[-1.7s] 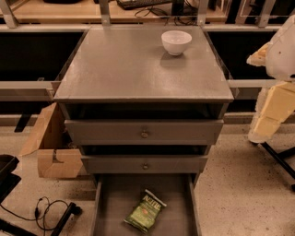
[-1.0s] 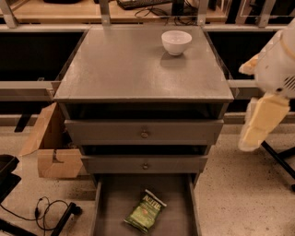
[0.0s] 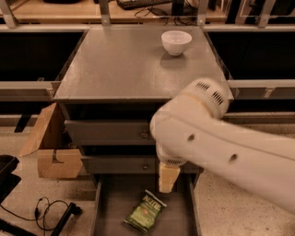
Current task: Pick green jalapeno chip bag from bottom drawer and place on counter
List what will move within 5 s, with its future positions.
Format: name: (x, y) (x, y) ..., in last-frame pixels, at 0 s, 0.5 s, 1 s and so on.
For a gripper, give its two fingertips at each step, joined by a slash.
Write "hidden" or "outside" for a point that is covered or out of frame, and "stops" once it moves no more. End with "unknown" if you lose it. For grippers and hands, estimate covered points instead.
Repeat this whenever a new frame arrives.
robot gripper with yellow fingers: (165, 191)/(167, 150) (158, 198)/(161, 160) (152, 204)/(154, 171) (143, 216)/(146, 185) (138, 228)/(141, 199) (138, 233)/(140, 205) (139, 233)/(139, 206) (141, 227)/(139, 202) (146, 216)/(137, 196) (148, 216)/(139, 199) (150, 216)/(140, 202)

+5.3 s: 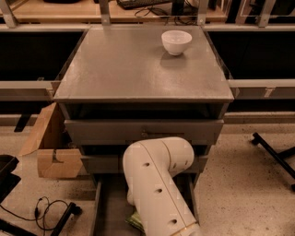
green jalapeno chip bag: (146, 212) (146, 211) (147, 211) (147, 215) (146, 215) (159, 216) (177, 211) (184, 206) (185, 199) (179, 169) (177, 124)
robot gripper with yellow fingers: (151, 216)/(141, 205) (149, 213)/(144, 208) (149, 212)/(145, 208) (149, 215)/(146, 211) (150, 216)/(146, 212) (164, 217)/(161, 212) (184, 212)/(183, 207) (192, 208)/(190, 202) (193, 202)/(191, 196) (189, 171)/(187, 165) (188, 126)/(186, 118)

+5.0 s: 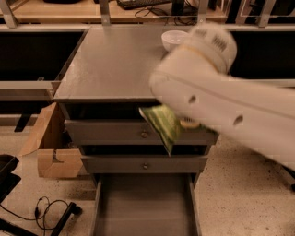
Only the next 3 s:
green jalapeno chip bag: (177, 124) (179, 82) (185, 46) (180, 45) (174, 45) (172, 49) (172, 63)
robot gripper with yellow fingers: (188, 126)/(186, 118) (191, 83)/(190, 76) (196, 49)/(195, 41) (189, 50)/(189, 42) (183, 51)/(184, 43) (181, 53)/(183, 37) (179, 59)/(187, 20)

